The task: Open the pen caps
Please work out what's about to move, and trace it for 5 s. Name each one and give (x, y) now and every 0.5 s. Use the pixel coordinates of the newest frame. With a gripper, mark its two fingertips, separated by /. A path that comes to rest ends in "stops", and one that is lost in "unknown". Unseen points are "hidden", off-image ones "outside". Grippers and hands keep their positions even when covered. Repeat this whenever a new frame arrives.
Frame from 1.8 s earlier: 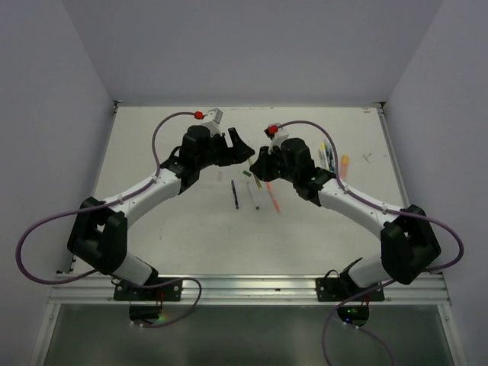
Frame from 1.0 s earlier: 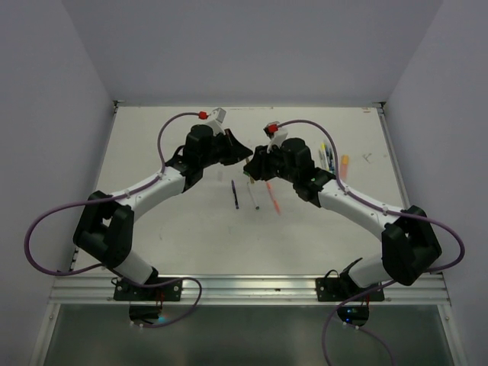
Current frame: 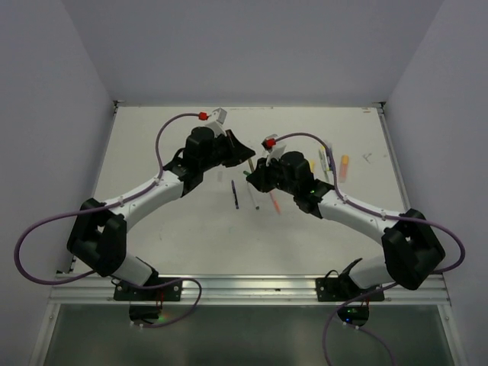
slim yellow highlighter: (252, 168) (259, 177) (263, 204) (246, 190) hidden hidden hidden hidden (220, 202) stops
wide yellow-orange highlighter: (309, 174) (309, 174) (309, 174) (309, 174) (309, 174) (309, 174) (309, 174) (309, 174) (309, 174) (294, 171) (279, 168)
robot's left gripper: (250, 150)/(251, 150) (236, 114)/(237, 114) (212, 91)/(213, 90) (207, 155)/(208, 155) (212, 178)/(213, 178) (210, 180)/(215, 178) (206, 180)/(212, 179) (198, 173)/(205, 171) (183, 158)/(207, 151) (174, 162)/(200, 158) (183, 162)/(207, 160)
robot's right gripper: (248, 179)/(249, 178) (258, 198)/(260, 197) (264, 211)/(266, 210) (236, 206)/(238, 205) (222, 210)/(224, 209) (219, 208)/(221, 208) (216, 207)/(221, 206) (215, 207)/(228, 202) (265, 161)/(285, 162) (304, 170)/(318, 174) (305, 174)/(310, 175)

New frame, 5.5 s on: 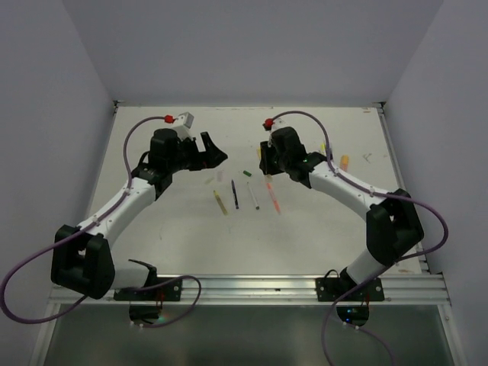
wide yellow-orange highlighter: (264, 165) (237, 174) (236, 174) (233, 171) (231, 167) (228, 163) (229, 162) (235, 178) (254, 182) (277, 180) (290, 183)
wide yellow-orange cap: (260, 154) (233, 163) (231, 163) (228, 160) (226, 155) (224, 150) (225, 148) (228, 142) (238, 145) (251, 153) (266, 162)
robot's left gripper: (207, 158)/(226, 156) (224, 154)/(241, 152) (228, 155)/(238, 153) (230, 156)/(234, 155) (221, 146)/(224, 146) (228, 147)/(230, 148) (230, 146)/(232, 147) (236, 147)/(237, 149) (221, 94)/(223, 96) (235, 133)/(238, 134) (273, 162)/(276, 161)
robot's right gripper: (262, 165)/(268, 164) (233, 172)/(238, 170) (229, 169)/(234, 167) (225, 176)/(234, 171) (227, 174)/(237, 168) (223, 172)/(229, 164) (220, 172)/(222, 169) (226, 176)/(227, 174) (239, 223)/(240, 221) (267, 187)/(271, 186) (287, 191)/(290, 190)

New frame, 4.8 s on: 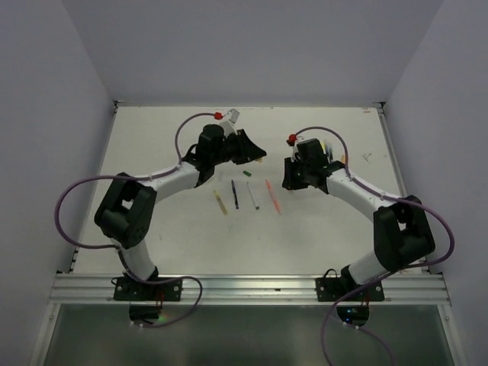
wide yellow-orange highlighter: (290, 179) (289, 188) (287, 192) (286, 191) stops
wide yellow-orange cap: (258, 157) (270, 166) (279, 169) (288, 168) (298, 167) (300, 166) (300, 166) (300, 166) hidden hidden hidden
grey-green pen: hidden hidden (323, 165) (323, 165) (323, 165) (322, 165) (319, 165) (312, 165) (269, 153) (250, 157) (245, 159)
translucent grey-green cap: hidden hidden (320, 153) hidden hidden hidden hidden hidden (252, 132) hidden hidden
robot's left gripper: (262, 153)/(265, 153) (275, 167)/(278, 167) (275, 168)/(279, 167) (271, 166)/(280, 164) (249, 139)/(268, 135) (213, 154)/(237, 154) (206, 160)/(230, 161) (210, 161)/(234, 163) (227, 147)/(249, 150) (236, 143)/(252, 141) (238, 140)/(247, 139)
robot's right gripper: (284, 185)/(287, 184) (287, 194)/(290, 193) (282, 193)/(286, 193) (277, 192)/(286, 190) (292, 166)/(311, 166) (317, 170)/(330, 173) (316, 173)/(323, 174) (311, 171)/(312, 172) (272, 157)/(274, 156) (251, 167)/(253, 166) (248, 168)/(249, 168)

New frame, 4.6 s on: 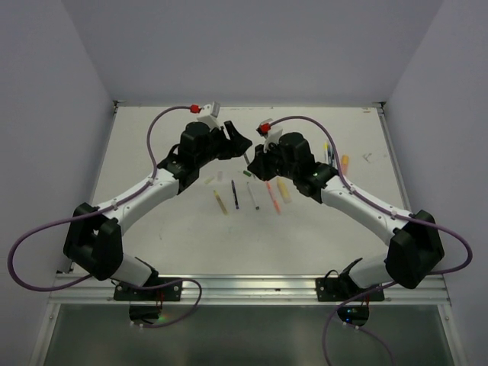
grey-green pen: (247, 159) (245, 159) (242, 161) (240, 161) (246, 167) (252, 170) (263, 201) (253, 204) (223, 206) (212, 209) (208, 209)
robot's left gripper: (237, 143)/(250, 142) (239, 140)/(244, 139) (241, 139)/(242, 139) (240, 142)/(240, 142) (243, 146)/(243, 146) (249, 145)/(249, 144) (212, 86)/(212, 86) (211, 114)/(212, 114) (192, 165)/(193, 165) (193, 186)/(194, 185) (190, 188)/(198, 186)
robot's right gripper: (249, 167)/(250, 166) (248, 169)/(249, 168) (241, 169)/(249, 164) (234, 167)/(238, 165) (239, 174)/(240, 173) (246, 175)/(247, 174) (267, 223)/(268, 222) (252, 198)/(253, 198) (220, 211)/(221, 210) (210, 215)/(211, 215) (205, 212)/(207, 212)

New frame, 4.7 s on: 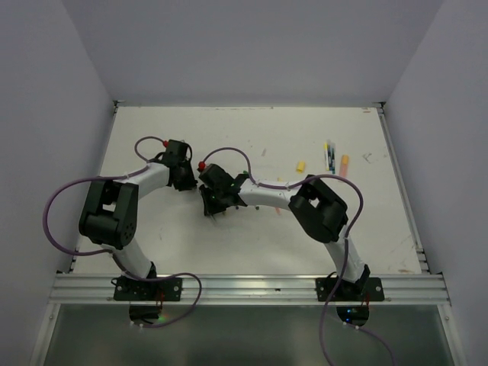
white marker with yellow ends: (326, 156) (326, 156) (326, 156) (326, 156) (326, 156) (326, 156) (324, 156) (297, 149) (253, 151) (229, 165) (225, 169)
small bright yellow cap: (325, 146) (325, 146) (325, 146) (325, 146) hidden hidden hidden (273, 129) (250, 137) (223, 152) (219, 156)
robot's left gripper: (192, 187)/(196, 186) (189, 188)/(199, 185) (181, 183)/(196, 177) (172, 166)/(195, 157) (167, 161)/(192, 155) (168, 162)/(193, 157) (172, 162)/(197, 158) (190, 153)/(211, 151) (198, 143)/(217, 140) (208, 141)/(226, 140) (212, 142)/(229, 141)
robot's right gripper: (207, 213)/(208, 213) (205, 212)/(207, 212) (204, 211)/(208, 210) (211, 190)/(228, 185) (307, 150)/(321, 153) (320, 156)/(329, 159) (319, 159)/(325, 160) (306, 159)/(306, 159) (251, 153)/(252, 153) (230, 172)/(230, 172) (226, 174)/(227, 174)

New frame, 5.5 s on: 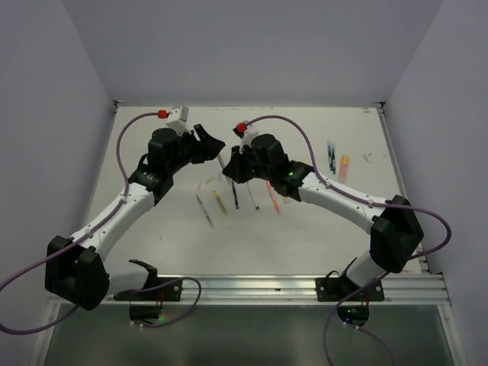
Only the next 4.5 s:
white marker with yellow ends: (224, 166) (223, 165) (221, 164) (222, 165) (232, 183) (251, 203) (269, 198) (273, 195) (269, 199) (267, 201)
robot's left gripper: (211, 145)/(224, 143) (217, 147)/(222, 146) (221, 146)/(222, 146) (220, 145)/(222, 144) (225, 150)/(226, 149) (194, 95)/(195, 94) (237, 139)/(239, 139) (261, 156)/(262, 156) (259, 176)/(261, 176) (258, 177)/(263, 176)
robot's right gripper: (225, 170)/(225, 170) (223, 168)/(224, 168) (218, 173)/(227, 168) (217, 169)/(217, 168) (225, 178)/(227, 178) (248, 220)/(250, 219) (272, 202)/(274, 202) (271, 196)/(272, 196) (266, 204)/(268, 204) (263, 203)/(266, 203)

